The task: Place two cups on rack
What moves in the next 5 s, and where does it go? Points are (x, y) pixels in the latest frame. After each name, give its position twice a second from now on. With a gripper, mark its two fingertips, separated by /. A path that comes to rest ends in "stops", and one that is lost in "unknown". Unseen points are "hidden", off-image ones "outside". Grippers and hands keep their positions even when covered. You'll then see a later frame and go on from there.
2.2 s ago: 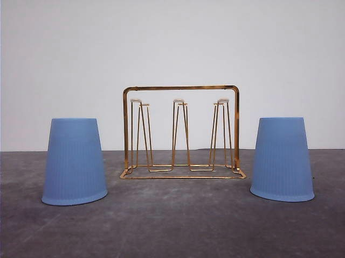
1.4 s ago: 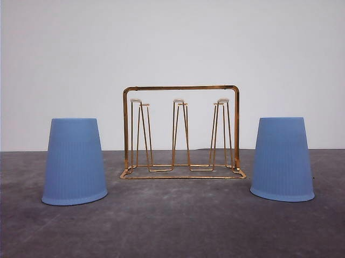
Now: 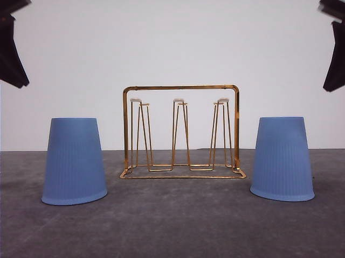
blue ribbed cup: (74, 163) (74, 163) (74, 163) (80, 142) (103, 73) (126, 75) (135, 113) (132, 125) (132, 128) stops
robot's left gripper: (26, 87)/(28, 86) (32, 95)/(63, 81) (72, 136)/(103, 128) (80, 152)/(97, 148) (111, 40)/(125, 32) (132, 81)/(145, 76) (135, 122)/(154, 117) (131, 125)/(156, 120) (130, 123)/(160, 115) (126, 86)/(154, 78) (71, 34)/(102, 24)
robot's right gripper: (319, 89)/(320, 89) (293, 88)/(332, 100) (291, 88)/(330, 100) (291, 88)/(330, 99) (291, 88)/(330, 99) (291, 88)/(330, 100) (291, 88)/(330, 99) (290, 88)/(329, 101) (286, 84)/(323, 99) (259, 102)/(293, 116) (254, 147)/(279, 153)

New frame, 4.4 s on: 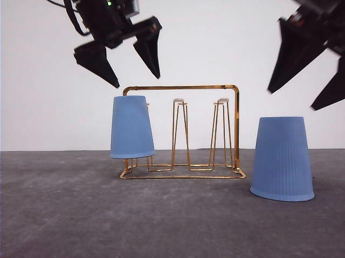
blue ribbed cup: (282, 160) (283, 156) (277, 133) (246, 61) (228, 105) (227, 119) (227, 127) stops
robot's left gripper: (130, 90)/(159, 81) (86, 41)/(116, 31) (4, 59)/(44, 50) outside/(33, 75) outside/(37, 72) outside/(38, 71) outside/(6, 72) outside/(2, 74) outside outside outside
robot's right gripper: (267, 93)/(302, 108) (249, 140)/(282, 149) (251, 124)/(272, 130) (220, 40)/(237, 47) (206, 107)/(223, 111) (201, 114)/(228, 122) (266, 69)/(299, 77) (338, 67)/outside outside outside outside

